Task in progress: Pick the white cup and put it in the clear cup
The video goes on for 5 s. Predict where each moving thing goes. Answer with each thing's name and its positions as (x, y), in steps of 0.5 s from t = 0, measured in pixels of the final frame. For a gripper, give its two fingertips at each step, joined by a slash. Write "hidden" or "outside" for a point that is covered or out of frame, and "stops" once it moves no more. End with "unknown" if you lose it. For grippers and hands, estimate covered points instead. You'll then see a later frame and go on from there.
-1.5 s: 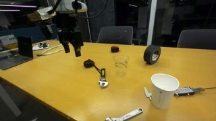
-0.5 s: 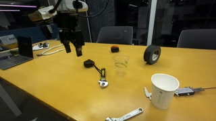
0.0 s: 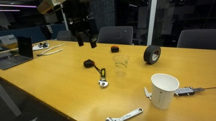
white paper cup: (164, 91) (164, 91) (164, 91) (164, 91) (164, 91) (164, 91) (164, 91) (164, 91) (163, 91) (161, 92) (159, 89)
gripper: (94, 48)/(82, 46) (123, 41)/(108, 40) (149, 61)/(131, 53) (151, 66)/(132, 59) (162, 73)/(139, 66) (162, 84)/(139, 76) (160, 87)/(137, 79) (161, 88)/(138, 80) (156, 88)/(143, 83) (150, 86)/(148, 86) (151, 85)/(149, 84)

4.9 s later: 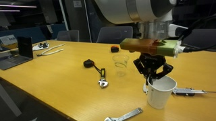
white paper cup: (161, 91) (150, 72) (140, 53) (130, 36) (120, 35) (119, 41) (119, 48) (121, 50) (122, 51) (121, 61) (121, 62)
gripper: (151, 86)/(148, 85) (153, 74)/(151, 74) (144, 52)/(142, 52) (124, 33)/(122, 33) (115, 33)/(114, 33) (114, 39)/(113, 39) (114, 45)/(113, 45) (116, 47)/(115, 47) (118, 48)/(117, 48) (120, 48)/(114, 47) (123, 45)/(111, 44)

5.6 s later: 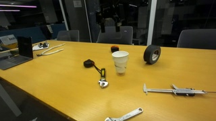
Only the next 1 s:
gripper: (118, 32)/(104, 33) (96, 26)/(80, 28) (80, 35)/(62, 36)

